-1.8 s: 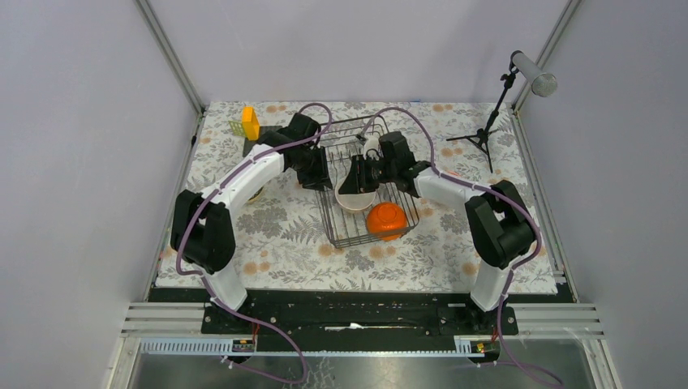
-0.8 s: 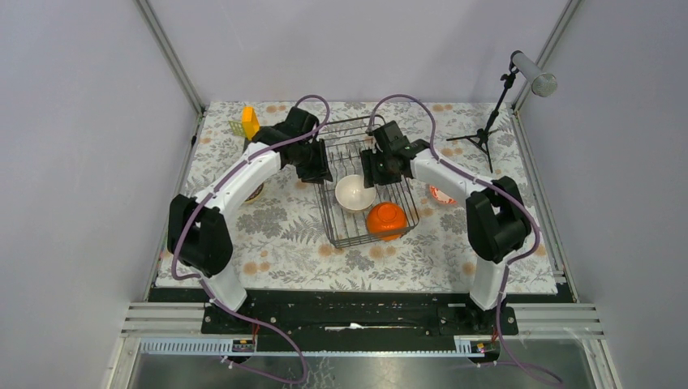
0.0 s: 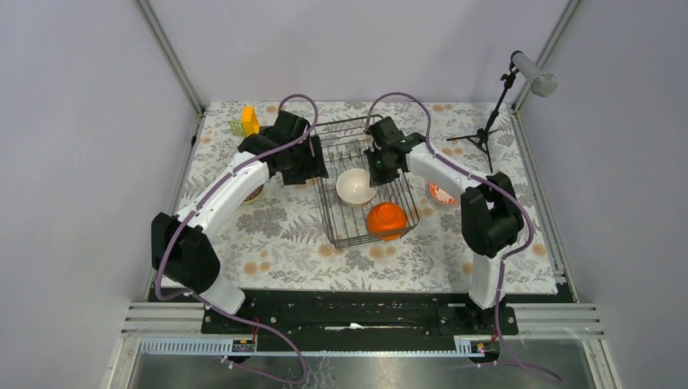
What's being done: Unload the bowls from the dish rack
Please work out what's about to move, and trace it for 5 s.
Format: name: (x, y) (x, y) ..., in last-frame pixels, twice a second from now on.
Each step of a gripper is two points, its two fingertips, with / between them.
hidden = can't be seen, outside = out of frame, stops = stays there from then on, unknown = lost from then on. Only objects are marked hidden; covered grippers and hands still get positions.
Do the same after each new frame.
cream bowl: (356, 186) (380, 159) (419, 190) (438, 195) (437, 210) (419, 184) (411, 161) stops
orange bowl with white interior: (386, 220) (386, 220) (386, 220) (375, 223) (361, 212) stops
wire dish rack: (363, 181) (363, 181) (363, 181) (353, 181) (339, 169) stops
robot's left gripper: (305, 181)/(327, 176) (300, 187)/(324, 180) (307, 190)/(322, 186) (308, 185)/(308, 185) (293, 172)/(293, 172) (293, 171)/(294, 171) (291, 169)/(297, 167) (323, 169)/(338, 168) (346, 183)/(364, 186) (348, 193)/(360, 195) (348, 197)/(357, 199)
robot's right gripper: (373, 184)/(374, 184) (403, 158)/(403, 158) (442, 196)/(442, 196) (461, 205)/(461, 205) (456, 223)/(456, 223) (434, 201)/(434, 201) (427, 168)/(427, 168) (425, 164)/(426, 165) (417, 154)/(437, 163) (419, 148)/(447, 156) (416, 151)/(444, 158)

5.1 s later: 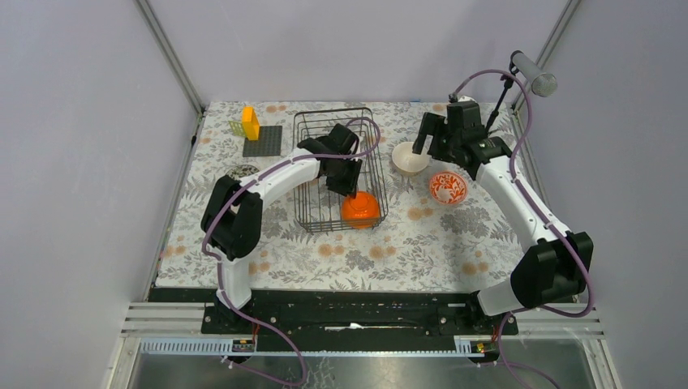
orange bowl with white interior: (360, 210) (355, 202) stops
robot's left gripper: (346, 194)/(354, 195) (338, 183)/(346, 184) (337, 173)/(346, 174) (331, 160)/(351, 160) (314, 183)/(335, 181) (307, 174)/(330, 172) (329, 184)/(349, 183) (338, 185)/(353, 184) (335, 190)/(343, 190) (323, 183)/(329, 182) (328, 184)/(338, 182)
robot's right gripper: (414, 147)/(443, 153) (403, 149)/(431, 154) (387, 154)/(415, 155) (382, 134)/(408, 141) (413, 80)/(428, 100) (399, 105)/(415, 123) (375, 164)/(399, 174) (366, 170)/(381, 172) (363, 176)/(378, 176) (353, 186)/(372, 185) (353, 182)/(368, 181)

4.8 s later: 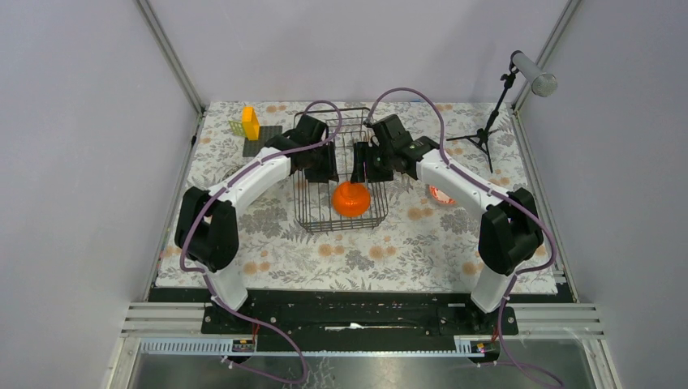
orange bowl with white interior: (350, 199) (350, 199) (350, 199) (348, 196) (344, 195) (340, 193) (335, 192) (331, 187) (330, 182) (332, 174) (350, 162)
robot's left gripper: (328, 181)/(338, 179) (324, 186)/(336, 184) (329, 191)/(342, 187) (335, 188)/(336, 188) (326, 191)/(327, 191) (323, 192)/(324, 192) (321, 195)/(322, 195) (319, 191)/(321, 191) (315, 175)/(317, 174) (304, 162)/(308, 161) (290, 156)/(295, 155)
robot's right gripper: (352, 181)/(368, 180) (351, 186)/(366, 185) (352, 182)/(367, 181) (350, 182)/(369, 181) (339, 183)/(365, 182) (335, 182)/(352, 186) (334, 181)/(340, 183) (330, 178)/(333, 180) (325, 172)/(326, 172) (324, 169)/(325, 169) (343, 152)/(344, 153)

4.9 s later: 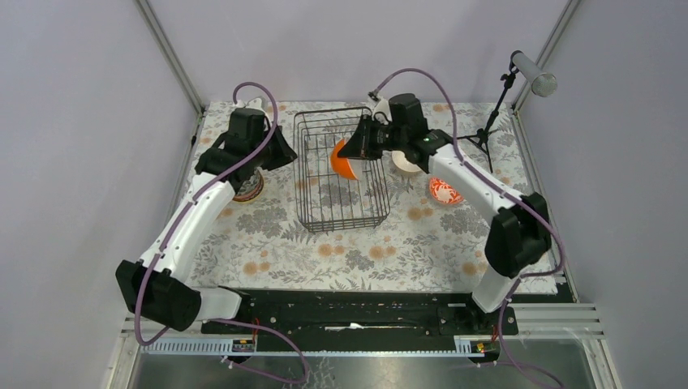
orange bowl with white interior: (345, 160) (392, 175) (419, 199) (416, 199) (411, 196) stops
robot's left gripper: (291, 156)/(295, 154) (283, 168)/(293, 164) (276, 173)/(290, 168) (266, 176)/(281, 170) (257, 182)/(275, 173) (253, 182)/(280, 169) (242, 183)/(271, 171) (228, 193)/(256, 183) (232, 188)/(261, 182) stops
robot's right gripper: (339, 154)/(340, 154) (380, 168)/(381, 168) (401, 194)/(403, 194) (397, 197)/(399, 197) (388, 186)/(401, 185) (395, 172)/(425, 173) (428, 166)/(458, 171) (448, 176)/(477, 183) (450, 191)/(479, 195) (447, 187)/(475, 190) (447, 185)/(475, 188)

